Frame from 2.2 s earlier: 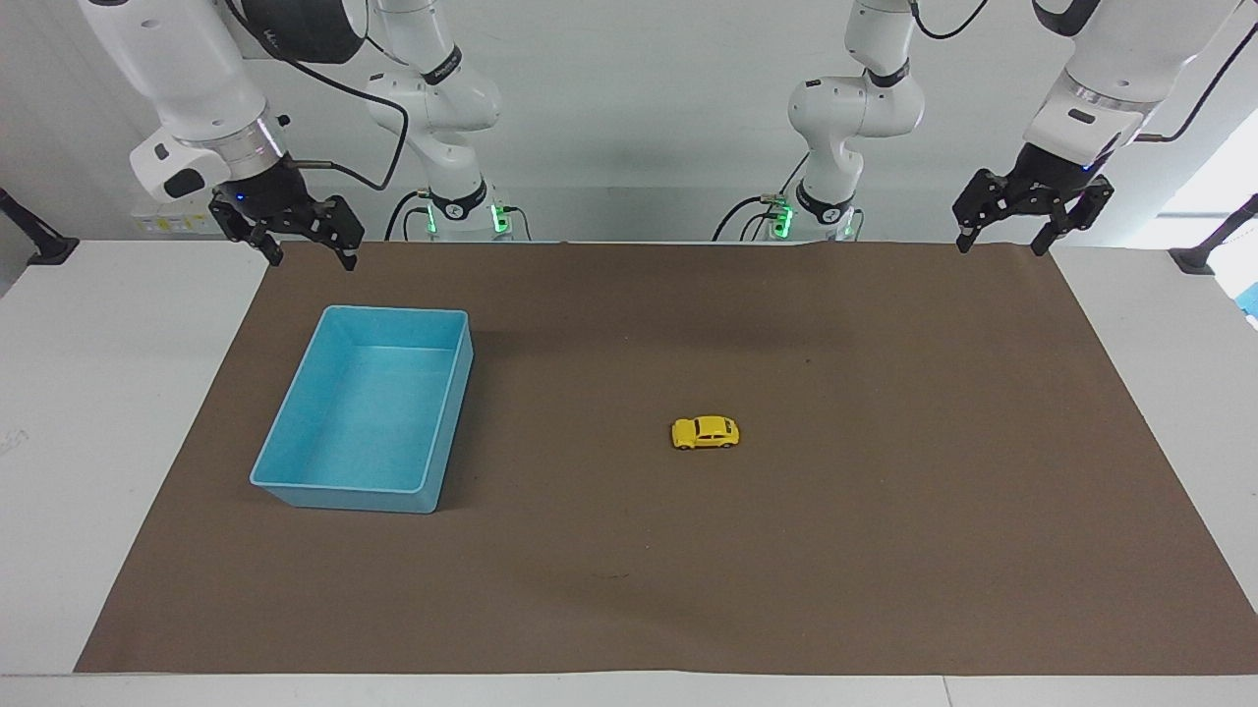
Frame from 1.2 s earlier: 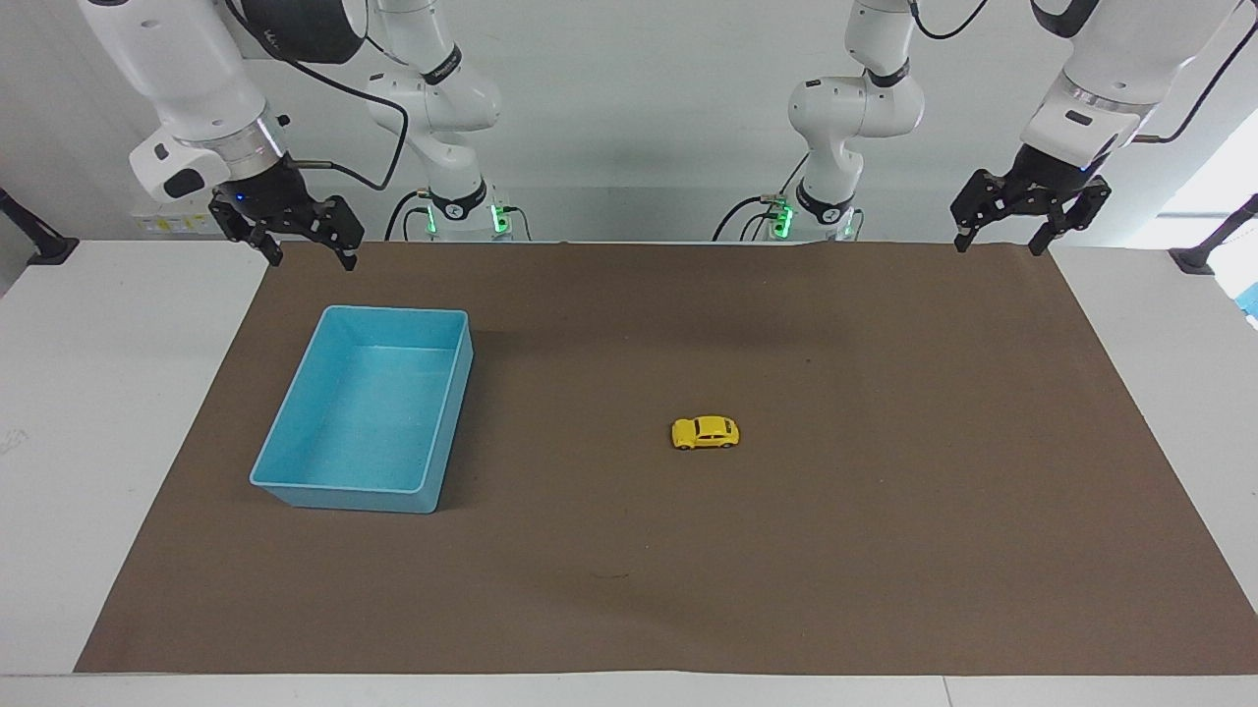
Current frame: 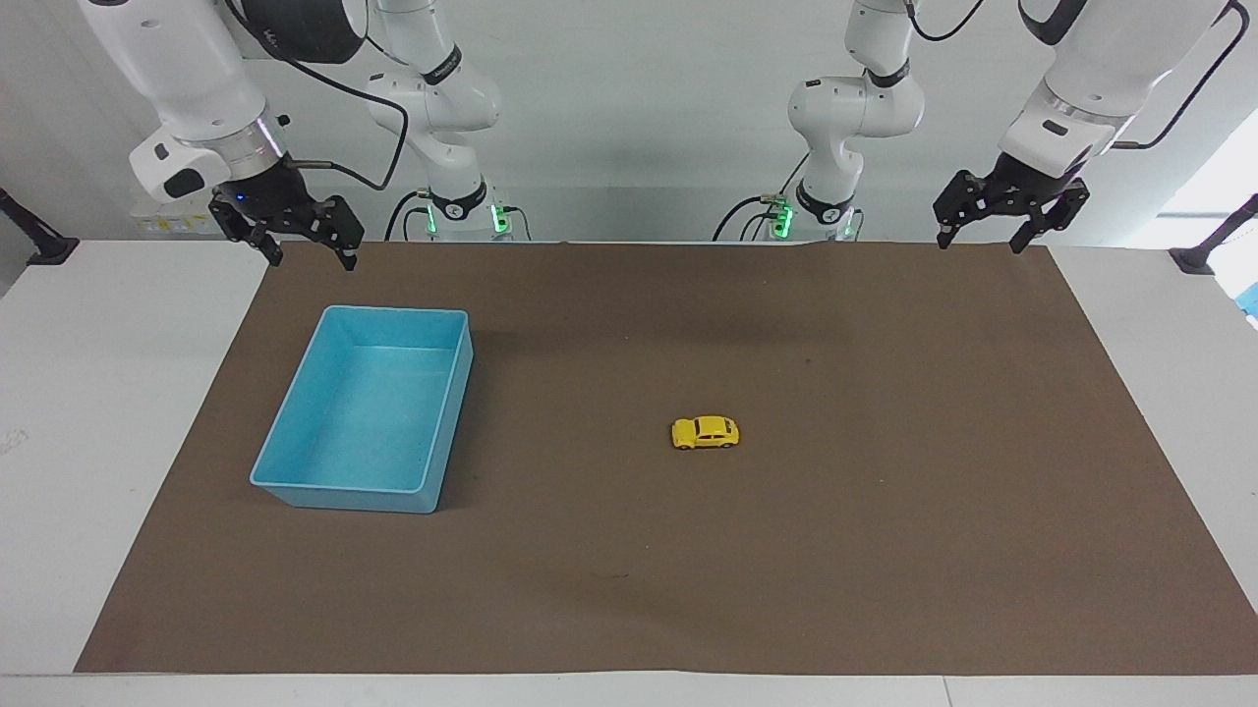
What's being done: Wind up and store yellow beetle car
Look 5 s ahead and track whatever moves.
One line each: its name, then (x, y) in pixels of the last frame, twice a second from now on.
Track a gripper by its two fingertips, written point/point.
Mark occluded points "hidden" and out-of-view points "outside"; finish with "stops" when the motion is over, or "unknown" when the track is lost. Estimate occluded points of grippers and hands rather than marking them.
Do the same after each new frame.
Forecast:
robot's left gripper: (948, 243)/(1016, 246) (950, 288)/(1004, 271) (933, 307)/(956, 271) (902, 347)/(893, 299) (842, 388)/(825, 338) (775, 421)/(762, 372) (734, 436)/(719, 389) (718, 450)/(703, 404) (719, 452)/(705, 410) (711, 443)/(707, 422) (712, 443)/(708, 423)

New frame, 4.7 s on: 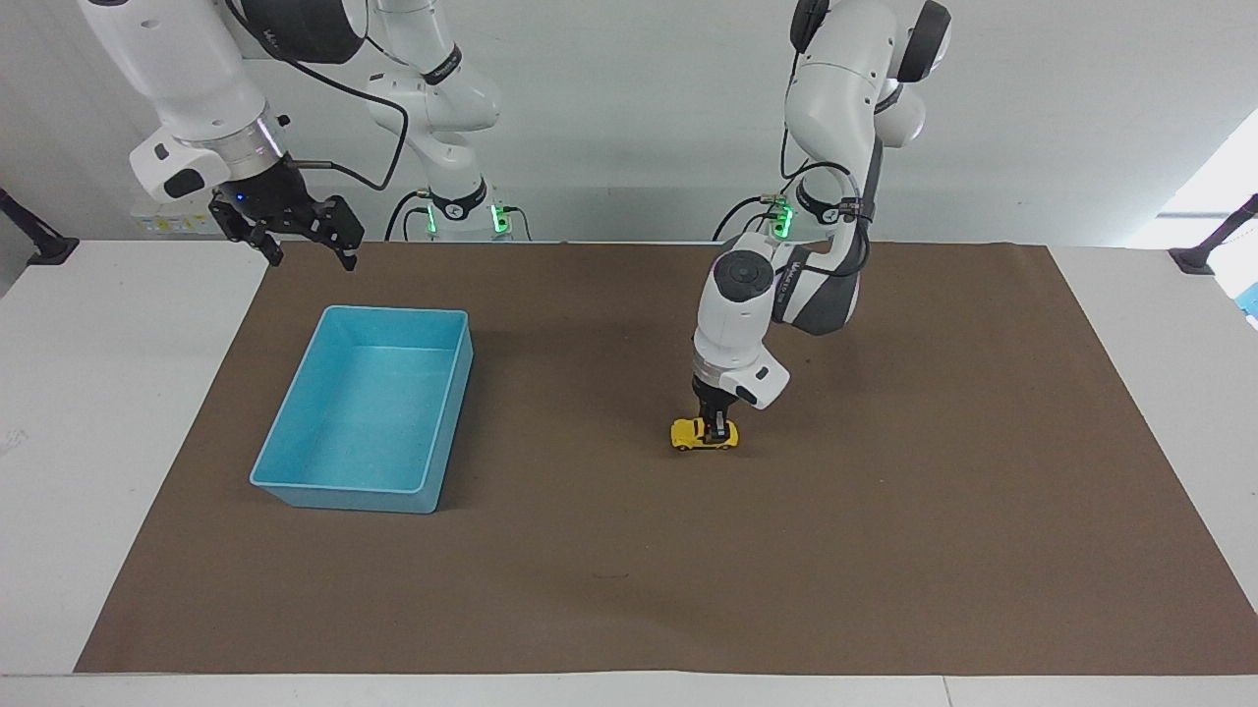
yellow beetle toy car: (706, 434) (712, 434) (743, 436) (776, 438) (762, 438) (692, 439) (551, 444) (495, 448) stops
robot's left gripper: (711, 443)/(707, 422) (719, 444)/(714, 423) (753, 447)/(747, 426) (786, 449)/(779, 427) (802, 455)/(792, 426) (825, 461)/(806, 412) (823, 455)/(803, 406) (834, 446)/(812, 397) (876, 430)/(846, 382) (907, 408)/(880, 359) (916, 380)/(917, 335)

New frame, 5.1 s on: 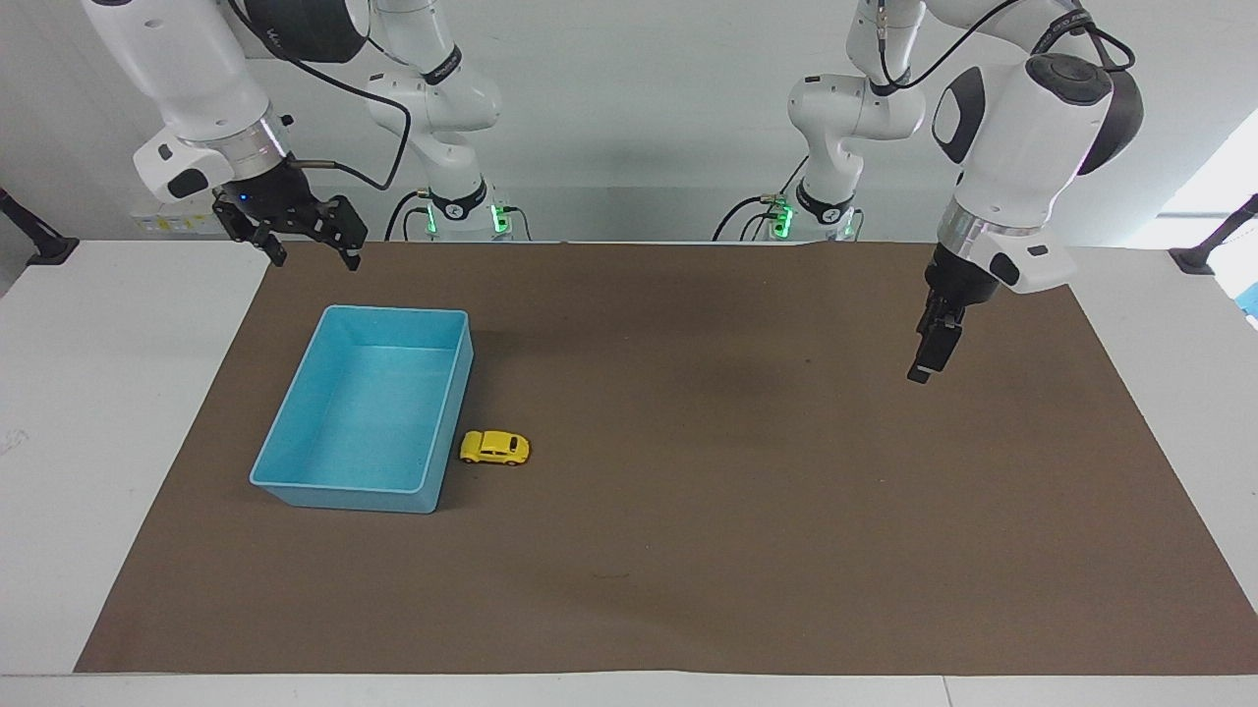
robot's left gripper: (921, 377)/(928, 334) (943, 367)/(979, 337) (976, 341)/(1030, 323) (1001, 306)/(1066, 299) (973, 273)/(1040, 273) (970, 273)/(1037, 273) (968, 266)/(1036, 269) (971, 257)/(1040, 260) (966, 249)/(1034, 252) stops
robot's right gripper: (283, 260)/(352, 264) (314, 251)/(374, 268) (358, 249)/(404, 280) (415, 280)/(438, 322) (450, 321)/(453, 369) (488, 354)/(481, 403) (502, 393)/(495, 442) (505, 415)/(497, 462) (494, 421)/(490, 462) (497, 434)/(496, 456) (498, 417)/(497, 440)

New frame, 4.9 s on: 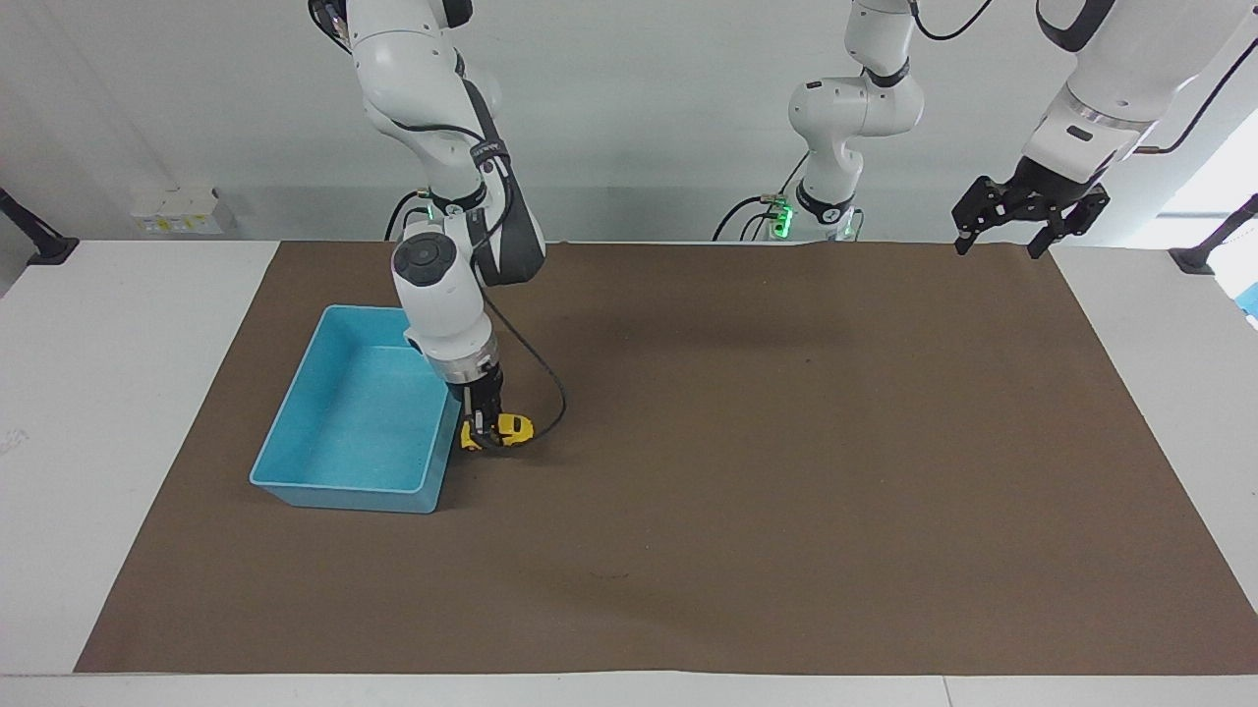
yellow beetle toy car: (497, 432) (503, 399) (485, 378) (453, 366) (389, 369) (353, 367) (361, 369) (373, 374) (383, 382) (392, 386) (400, 388)
robot's right gripper: (497, 422)/(496, 445) (502, 389)/(501, 412) (492, 361)/(496, 383) (448, 355)/(460, 374) (384, 359)/(403, 373) (345, 357)/(371, 362) (353, 352)/(380, 356) (364, 365)/(391, 367) (375, 375)/(400, 377) (383, 377)/(408, 379) (386, 379)/(411, 381)

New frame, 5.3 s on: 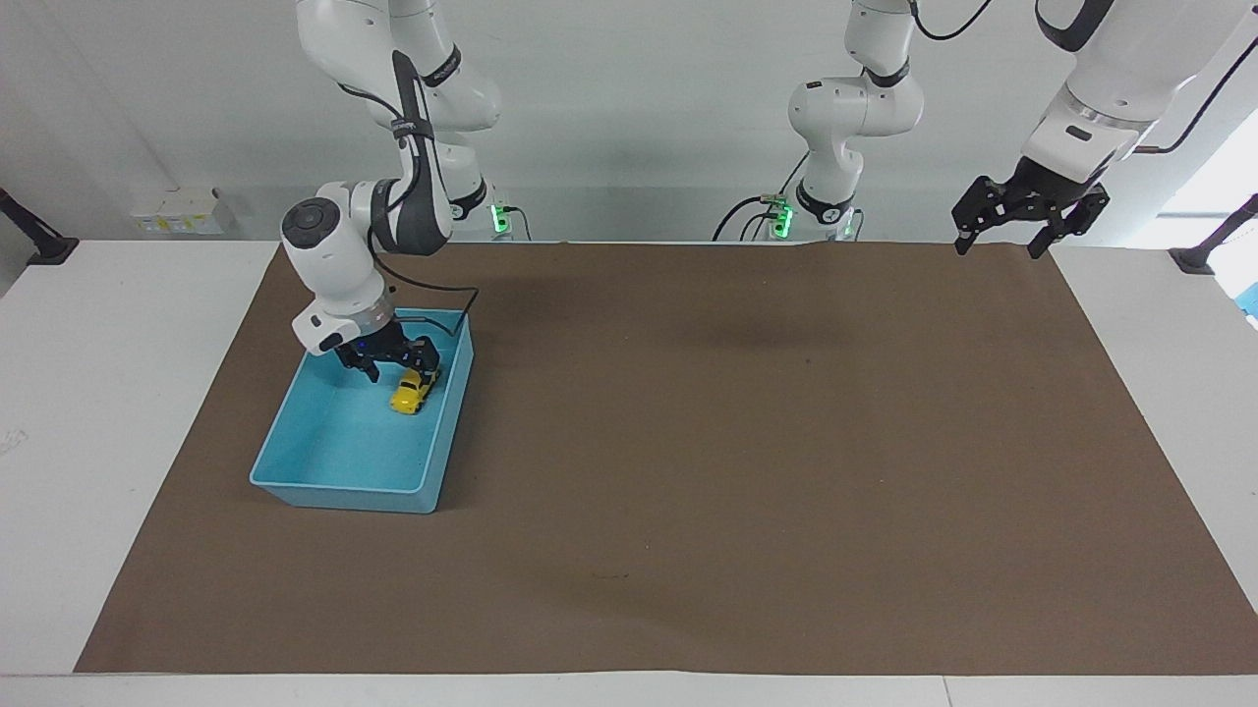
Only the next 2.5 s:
robot's right gripper: (378, 379)/(424, 381) (357, 381)/(412, 383) (333, 360)/(393, 362) (320, 330)/(383, 332) (299, 291)/(367, 293) (292, 272)/(361, 274)

